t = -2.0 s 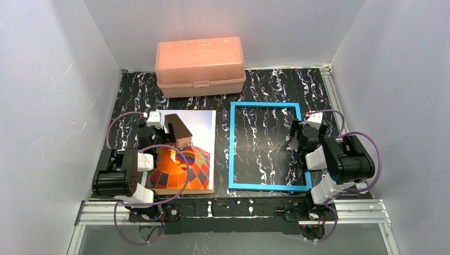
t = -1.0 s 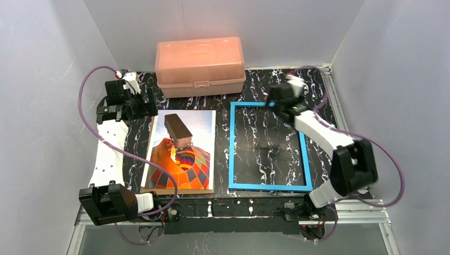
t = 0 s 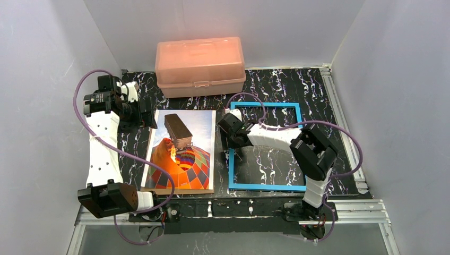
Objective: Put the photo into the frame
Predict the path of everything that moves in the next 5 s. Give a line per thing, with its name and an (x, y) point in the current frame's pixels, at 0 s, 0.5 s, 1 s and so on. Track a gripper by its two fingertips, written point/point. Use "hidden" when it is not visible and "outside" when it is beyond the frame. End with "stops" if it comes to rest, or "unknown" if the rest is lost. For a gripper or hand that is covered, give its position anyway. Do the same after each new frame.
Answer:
blue and wood picture frame: (267, 145) (265, 142) (256, 135) (239, 124) (217, 118) (200, 109) (193, 102) (203, 106) (213, 114) (225, 123) (239, 134)
robot's left gripper: (135, 132)/(156, 126) (134, 135)/(156, 131) (135, 133)/(157, 129) (142, 133)/(162, 128) (168, 131)/(186, 129) (187, 129)/(201, 125) (194, 126)/(200, 124) (185, 124)/(188, 123) (181, 122)/(184, 121) (177, 128)/(186, 127) (169, 128)/(178, 127)
robot's right gripper: (227, 146)/(241, 144) (231, 146)/(234, 145) (225, 137)/(229, 137) (209, 122)/(213, 123) (199, 107)/(201, 109) (197, 88)/(197, 91) (196, 82)/(195, 86) (220, 82)/(221, 88) (235, 100)/(238, 102) (263, 112)/(266, 115) (262, 120)/(266, 121)

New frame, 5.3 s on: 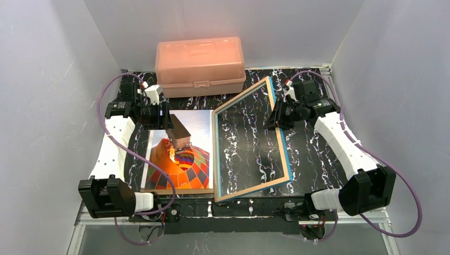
robot's left gripper: (163, 128)/(173, 127) (157, 130)/(167, 129) (154, 132)/(164, 132) (152, 131)/(163, 130) (151, 134)/(162, 133) (144, 132)/(155, 130) (138, 140)/(149, 138) (133, 149)/(146, 147) (138, 154)/(148, 152) (143, 150)/(145, 150) (145, 150)/(146, 150)
robot's right gripper: (264, 127)/(268, 128) (272, 134)/(276, 135) (282, 136)/(287, 136) (284, 143)/(289, 143) (281, 139)/(291, 140) (274, 130)/(284, 131) (208, 136)/(218, 134) (199, 145)/(210, 143) (201, 146)/(214, 145) (198, 142)/(211, 142) (198, 141)/(210, 142)

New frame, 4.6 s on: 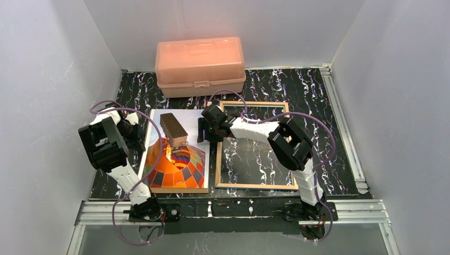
robot's right gripper: (198, 141)/(211, 142) (198, 142)/(211, 143) (198, 140)/(210, 141) (199, 145)/(212, 146) (198, 146)/(212, 144) (196, 143)/(210, 143) (184, 137)/(195, 138) (184, 135)/(193, 138) (192, 129)/(195, 131) (195, 132)/(197, 133) (197, 131)/(198, 132)

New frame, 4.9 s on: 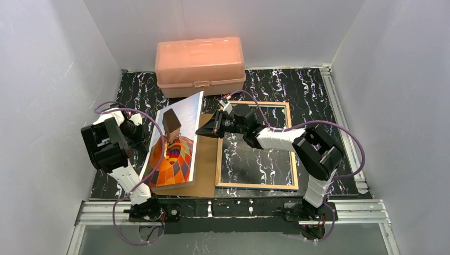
hot-air balloon photo: (172, 142) (168, 143) (148, 147) (149, 148) (149, 148) (147, 148) (144, 147) (142, 147) stops
clear plastic sheet: (174, 144) (175, 142) (199, 136) (229, 137) (247, 138) (252, 138) (254, 139) (256, 139) stops
robot's left gripper: (149, 151)/(149, 151) (148, 150)/(148, 150) (149, 150)/(149, 150) (157, 148)/(158, 148) (191, 137)/(192, 137) (206, 154)/(207, 154) (203, 152)/(203, 153) (212, 140)/(213, 141) (220, 141)/(221, 141) (222, 138)/(226, 138) (220, 136)/(223, 136)
robot's right gripper: (197, 131)/(197, 132) (200, 129)/(200, 129) (222, 120)/(222, 120) (259, 117)/(259, 117) (272, 122)/(272, 122) (282, 126)/(282, 126) (286, 131)/(286, 131) stops

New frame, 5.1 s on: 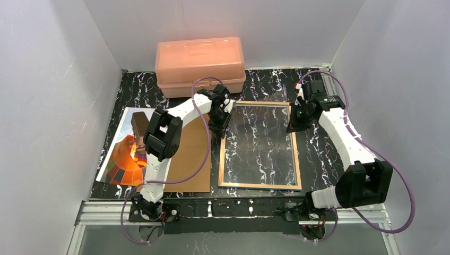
blue and wood picture frame: (259, 144) (254, 145) (251, 146) stops
clear plastic sheet: (257, 142) (253, 142) (249, 141) (246, 138) (243, 136) (239, 133) (233, 105) (227, 92) (224, 89) (223, 94) (223, 99)
robot's left gripper: (220, 136)/(223, 137) (215, 134)/(217, 135) (212, 138)/(213, 138) (207, 143)/(208, 143) (208, 143)/(209, 143) (202, 137)/(203, 137) (183, 108)/(197, 107) (182, 107)/(189, 101) (187, 103)/(188, 100) (186, 100)/(186, 100) (186, 99)/(186, 99)
robot's right gripper: (287, 131)/(287, 131) (279, 134)/(279, 134) (275, 129)/(275, 129) (274, 126)/(274, 126) (272, 122)/(272, 122) (266, 113)/(266, 113) (263, 95)/(263, 95) (267, 83)/(267, 83) (267, 84)/(267, 84) (265, 90)/(265, 90) (262, 99)/(262, 100)

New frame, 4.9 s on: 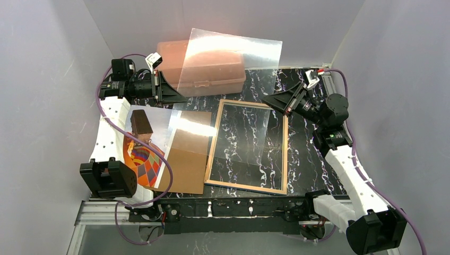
clear plastic sheet: (223, 99) (223, 100) (223, 101) (232, 113) (240, 128) (243, 133) (243, 135) (244, 135) stops
robot's left gripper: (186, 99)/(186, 99) (187, 100)/(187, 100) (188, 101)/(188, 101) (172, 109)/(185, 105) (153, 109)/(172, 113) (183, 125)/(197, 130) (198, 134)/(209, 137) (207, 139)/(211, 140) stops
robot's right gripper: (263, 97)/(263, 98) (262, 100)/(262, 102) (255, 103)/(255, 103) (257, 106)/(257, 106) (259, 120)/(259, 120) (261, 123)/(261, 123) (263, 123)/(263, 123) (263, 124)/(263, 124) (264, 125)/(264, 125) (263, 126)/(263, 126) (265, 130)/(265, 130)

